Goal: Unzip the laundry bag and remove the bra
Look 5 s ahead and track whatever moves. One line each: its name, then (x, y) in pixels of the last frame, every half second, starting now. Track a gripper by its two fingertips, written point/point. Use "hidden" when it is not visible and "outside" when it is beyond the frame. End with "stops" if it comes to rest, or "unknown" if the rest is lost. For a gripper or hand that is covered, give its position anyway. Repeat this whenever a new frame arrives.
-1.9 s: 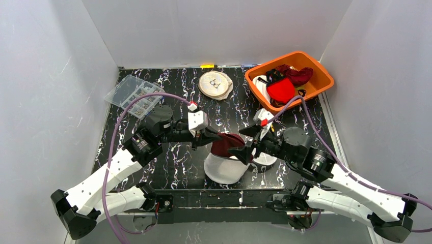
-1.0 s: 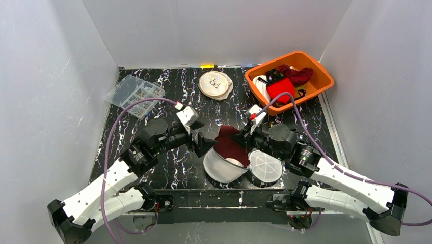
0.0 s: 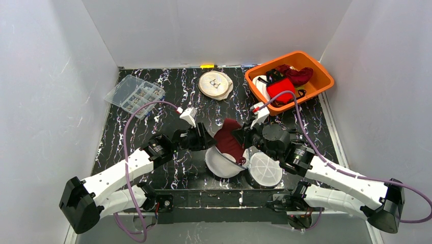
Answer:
white mesh laundry bag: (243, 165) (242, 165) (238, 159) (236, 158) (234, 159) (231, 157) (229, 156) (230, 156) (231, 154) stops
maroon bra: (230, 140) (230, 139) (233, 126) (231, 123) (231, 120) (234, 117) (237, 114) (242, 109) (247, 105) (251, 102) (257, 99)
white cloth: (227, 161) (226, 160) (229, 149) (229, 146) (229, 144) (231, 142) (232, 139) (231, 137) (230, 134) (229, 132) (229, 128)
robot's right gripper: (232, 131)/(232, 131) (234, 130)/(234, 130) (240, 114)/(240, 114) (239, 110)/(239, 110) (237, 108)/(237, 108) (242, 103)/(242, 103) (253, 97)/(253, 97) (253, 96)/(253, 96) (260, 91)/(260, 91) (263, 88)/(263, 88) (271, 84)/(271, 84)

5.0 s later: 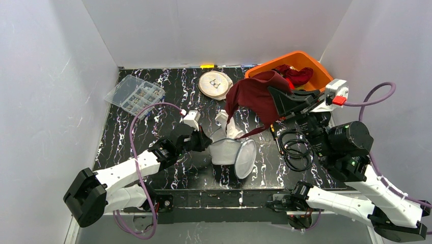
white mesh laundry bag: (233, 152) (232, 158) (232, 162) stops
maroon bra: (257, 98) (254, 101) (241, 106) (249, 81) (282, 50) (278, 60) (279, 75) (281, 81) (283, 83) stops
white cloth: (229, 128) (234, 139) (238, 146) stops
robot's left gripper: (210, 140)/(211, 140) (209, 140)/(210, 140) (203, 141)/(213, 142) (192, 138)/(209, 138) (182, 135)/(199, 133) (183, 140)/(200, 138) (184, 143)/(201, 140) (184, 142)/(201, 140) (184, 142)/(201, 140) (187, 143)/(204, 140) (194, 141)/(211, 140)
robot's right gripper: (272, 84)/(272, 84) (279, 81)/(279, 81) (251, 90)/(251, 90) (262, 63)/(262, 63) (297, 36)/(297, 36) (289, 51)/(289, 51) (293, 71)/(293, 71) (293, 78)/(300, 82) (297, 72)/(312, 82) (292, 62)/(299, 67) (262, 85)/(275, 90)

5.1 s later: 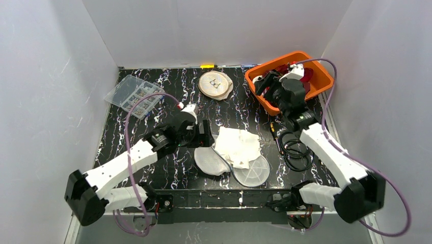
white cloth: (238, 146) (237, 146) (236, 146) (235, 147) (235, 148) (235, 148) (235, 147) (237, 147) (236, 137) (230, 112) (224, 98)
robot's left gripper: (196, 141)/(214, 140) (200, 151)/(206, 151) (201, 154)/(202, 154) (193, 152)/(206, 152) (213, 140)/(227, 141) (208, 144)/(225, 143) (212, 146)/(222, 145) (220, 146)/(223, 145) (224, 139)/(225, 139) (218, 111)/(219, 111) (208, 115)/(208, 116)
robot's right gripper: (256, 83)/(270, 86) (233, 134)/(247, 134) (238, 146)/(253, 147) (231, 141)/(245, 140) (236, 138)/(250, 136) (238, 140)/(251, 138) (239, 140)/(251, 138) (240, 141)/(252, 139) (244, 135)/(257, 132) (250, 114)/(264, 115) (240, 110)/(254, 115)

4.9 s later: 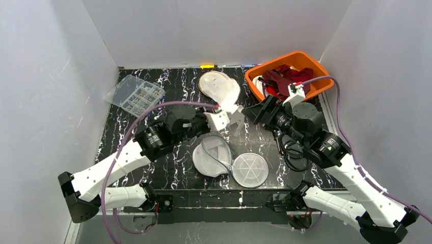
white cloth: (226, 96) (219, 104) (225, 88) (231, 86) (231, 88) (232, 88) (233, 81) (252, 77) (272, 81) (280, 73) (284, 49)
robot's left gripper: (211, 114)/(212, 115) (209, 105)/(209, 106) (216, 93)/(216, 94) (219, 93)/(219, 93) (221, 94)/(221, 95) (222, 93)/(223, 94) (222, 93)/(222, 93) (205, 87)/(214, 99) (197, 98)/(218, 113) (197, 150)/(214, 153) (194, 149)/(211, 152)
robot's right gripper: (243, 110)/(257, 114) (232, 112)/(242, 119) (231, 105)/(236, 116) (229, 97)/(233, 109) (227, 89)/(231, 100) (230, 88)/(233, 99) (230, 87)/(230, 90) (246, 89)/(246, 89) (280, 85)/(280, 85) (276, 91)/(276, 91) (287, 59)/(287, 59)

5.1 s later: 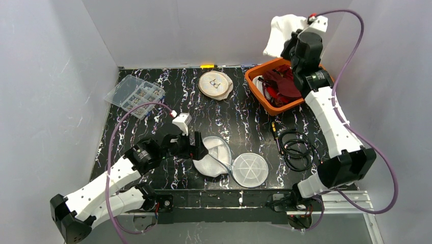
white mesh laundry bag: (230, 162) (230, 162) (230, 162) (230, 162) (230, 162) (230, 162) (230, 162) (230, 162) (230, 162) (230, 160) (236, 132)
white cloth: (286, 35) (300, 34) (286, 69) (285, 74) (284, 81) stops
robot's left gripper: (191, 148)/(208, 151) (186, 151)/(204, 153) (187, 158)/(204, 159) (189, 158)/(206, 159) (189, 158)/(206, 159) (191, 150)/(209, 151) (194, 136)/(206, 140) (201, 139)/(203, 140) (202, 141)/(203, 141) (202, 142)/(203, 142) (208, 128)/(209, 128)
robot's right gripper: (288, 43)/(288, 43) (300, 41)/(300, 41) (287, 74)/(287, 74) (284, 74)/(291, 79) (287, 66)/(302, 76) (257, 94)/(269, 99) (263, 134)/(276, 139) (263, 147)/(276, 154) (262, 160)/(270, 165) (265, 163)/(265, 163) (267, 104)/(267, 104)

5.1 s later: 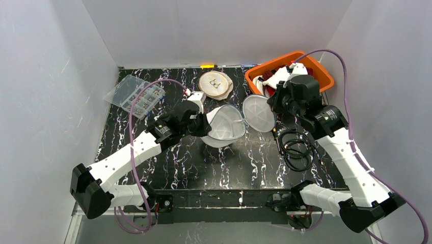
white mesh laundry bag: (238, 121) (239, 136) (235, 137) (232, 139) (228, 141) (223, 146) (217, 150) (215, 152) stops
robot's left gripper: (210, 128)/(211, 128) (216, 124)/(217, 124) (213, 147)/(214, 147) (215, 144)/(216, 144) (214, 146)/(215, 146) (206, 149)/(212, 149) (195, 147)/(209, 145) (198, 150)/(205, 149) stops
robot's right gripper: (269, 100)/(269, 100) (269, 93)/(269, 93) (248, 117)/(248, 117) (236, 121)/(236, 121) (220, 134)/(220, 134) (212, 139)/(224, 137) (224, 131)/(237, 130) (226, 135)/(240, 130) (217, 139)/(227, 130) (216, 144)/(222, 137) (215, 146)/(224, 136)

